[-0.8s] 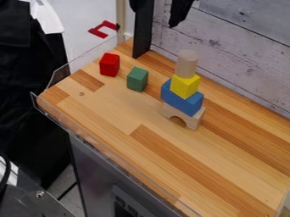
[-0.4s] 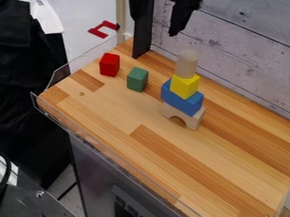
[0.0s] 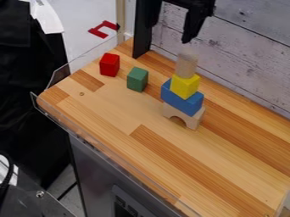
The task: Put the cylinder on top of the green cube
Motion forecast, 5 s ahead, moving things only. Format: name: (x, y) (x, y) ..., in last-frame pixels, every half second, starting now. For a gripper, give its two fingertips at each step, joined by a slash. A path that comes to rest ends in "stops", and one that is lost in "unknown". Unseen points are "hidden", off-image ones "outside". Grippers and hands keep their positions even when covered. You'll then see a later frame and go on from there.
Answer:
wooden cylinder: (186, 64) (186, 64) (186, 64) (186, 64) (185, 64) (185, 65) (160, 22) (144, 39) (142, 53) (140, 62) (140, 65)
black robot gripper: (149, 27)/(184, 43) (153, 37)/(189, 52) (158, 47)/(193, 62) (162, 55)/(198, 70) (168, 60)/(195, 70) (170, 62)/(193, 71) (148, 19)/(170, 25) (130, 38)/(153, 42) (129, 53)/(151, 56) (127, 61)/(149, 65) (126, 64)/(148, 67)

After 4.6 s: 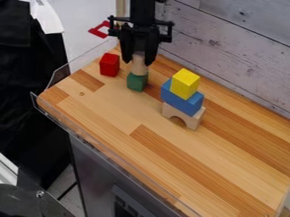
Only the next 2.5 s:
black robot gripper: (126, 63)/(148, 66) (126, 65)/(148, 68) (126, 67)/(147, 70) (126, 62)/(149, 64) (124, 27)/(155, 30) (122, 0)/(161, 3)

